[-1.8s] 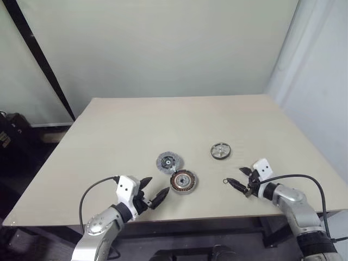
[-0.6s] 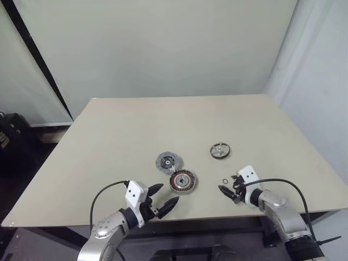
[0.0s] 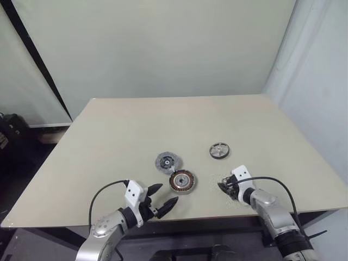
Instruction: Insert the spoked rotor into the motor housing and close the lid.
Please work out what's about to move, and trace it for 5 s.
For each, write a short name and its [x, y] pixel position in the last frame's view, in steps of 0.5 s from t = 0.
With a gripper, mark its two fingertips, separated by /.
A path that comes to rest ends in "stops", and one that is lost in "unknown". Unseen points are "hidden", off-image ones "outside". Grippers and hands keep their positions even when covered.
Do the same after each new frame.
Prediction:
small metal ring: [225, 181] [217, 179] [183, 172] [182, 177] stops
left gripper: [163, 184]/[178, 197] [161, 183]/[177, 196] [157, 182]/[172, 195] [154, 183]/[169, 196] stops
right gripper: [217, 183]/[225, 178] [215, 179]/[218, 177] [182, 172]/[184, 170] [180, 178]/[183, 175] [179, 182]/[182, 179] [179, 182]/[182, 179] [179, 182]/[182, 179] [176, 184]/[185, 176] [178, 182]/[184, 176] [179, 182]/[181, 180] [180, 182]/[182, 180]

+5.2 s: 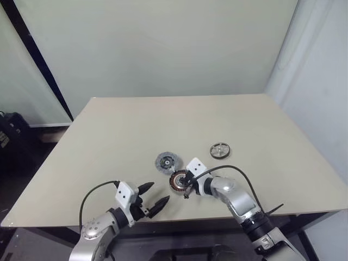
spoked rotor: [220, 151] [220, 151] [220, 151] [220, 151] [220, 151] [220, 151] [218, 150] [215, 149] [206, 152] [183, 166] [178, 173]
left gripper: [154, 183]/[170, 196] [154, 182]/[170, 195] [154, 181]/[170, 194] [153, 180]/[169, 192] [154, 178]/[166, 188] [161, 176]/[162, 177] [161, 175]/[162, 176] [160, 176]/[161, 177] [158, 176]/[159, 178] [154, 177]/[155, 179] [152, 179]/[154, 180]
right gripper: [180, 181]/[182, 179] [180, 181]/[182, 178] [180, 181]/[182, 178] [179, 178]/[184, 167] [192, 167]/[207, 162] [225, 148]/[229, 147] [218, 152]/[221, 149] [217, 154]/[220, 152] [209, 159]/[211, 156] [187, 171]/[189, 170] [184, 177]/[186, 176]

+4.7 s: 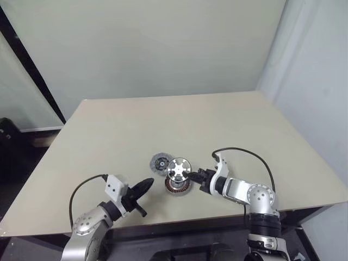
spoked rotor: [179, 170] [178, 175] [178, 178] [178, 178] [178, 178] [178, 178] [178, 178] [179, 177] [179, 180] [178, 183] [179, 183]
round grey motor lid: [162, 164] [162, 164] [162, 164] [162, 164] [162, 164] [162, 164] [163, 163] [163, 163] [166, 163] [169, 163] [169, 163]
right gripper: [183, 175]/[185, 173] [185, 179]/[187, 177] [186, 183]/[188, 181] [181, 187]/[188, 184] [184, 178]/[191, 175] [188, 164]/[191, 161] [183, 168]/[185, 166] [187, 169]/[189, 166] [190, 168]/[192, 166] [188, 168]/[190, 165] [181, 176]/[183, 174]

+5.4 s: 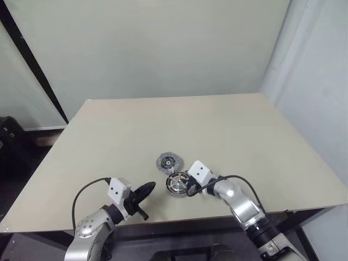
spoked rotor: [178, 183] [179, 183] [179, 183] [179, 183] [179, 183] [179, 185] [177, 187] [174, 190] [174, 190] [174, 191] [175, 194]
motor housing with copper coils: [179, 184] [179, 184] [179, 184] [179, 184] [179, 184] [179, 186] [177, 189] [175, 191] [175, 192] [175, 193] [176, 196]
round grey motor lid: [169, 163] [169, 163] [170, 163] [170, 163] [170, 163] [180, 165] [189, 167] [187, 169] [186, 169] [188, 171] [198, 181]
left gripper: [154, 182]/[156, 183] [151, 185]/[158, 192] [146, 185]/[161, 198] [146, 185]/[161, 198] [147, 187]/[163, 200] [147, 187]/[163, 200] [147, 188]/[163, 201] [144, 190]/[160, 201] [142, 190]/[159, 201] [141, 190]/[158, 202] [139, 190]/[155, 202]
right gripper: [186, 183]/[189, 179] [188, 193]/[193, 168] [190, 204]/[197, 170] [191, 208]/[195, 176] [190, 200]/[192, 180] [179, 196]/[187, 180] [169, 193]/[183, 180] [166, 208]/[170, 185] [172, 214]/[170, 186] [179, 208]/[180, 184] [173, 204]/[178, 187]

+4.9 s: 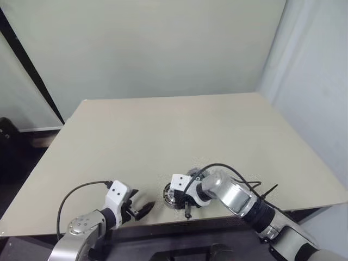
spoked rotor: [176, 194] [172, 196] [171, 196] [171, 196] [167, 196] hidden hidden hidden hidden hidden hidden
motor housing with copper coils: [177, 196] [172, 197] [172, 197] [171, 197] [168, 197] [163, 198] stops
round grey motor lid: [198, 179] [198, 188] [199, 191] [200, 195] [197, 197] [184, 195] [172, 196] [163, 196] stops
left gripper: [139, 190]/[155, 202] [139, 189]/[156, 201] [137, 190]/[154, 201] [136, 191]/[153, 202] [137, 189]/[153, 200] [134, 189]/[148, 200] [128, 190]/[145, 201] [123, 192]/[142, 202] [126, 194]/[144, 204] [128, 195]/[145, 207] [129, 196]/[146, 208]
right gripper: [175, 204]/[179, 187] [163, 203]/[175, 189] [182, 193]/[190, 180] [207, 180]/[209, 168] [210, 191]/[212, 177] [194, 194]/[200, 177] [175, 198]/[184, 180] [159, 197]/[172, 179] [158, 200]/[171, 181] [156, 202]/[170, 183] [156, 201]/[170, 184]

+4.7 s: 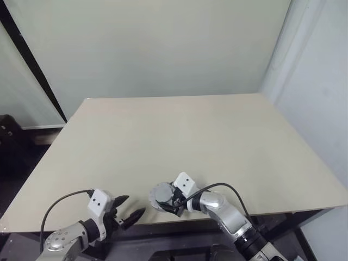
left gripper: [129, 196]/[146, 208] [129, 196]/[146, 208] [131, 195]/[147, 207] [133, 193]/[149, 205] [136, 191]/[149, 200] [142, 192]/[148, 196] [150, 193]/[151, 194] [153, 192]/[154, 194] [158, 191]/[159, 193] stops
right gripper: [156, 202]/[171, 184] [156, 201]/[170, 184] [157, 200]/[169, 184] [157, 201]/[169, 184] [158, 201]/[169, 184] [158, 201]/[169, 185] [158, 201]/[169, 185] [159, 200]/[170, 184] [159, 200]/[170, 184] [164, 191]/[176, 176] [173, 183]/[183, 175]

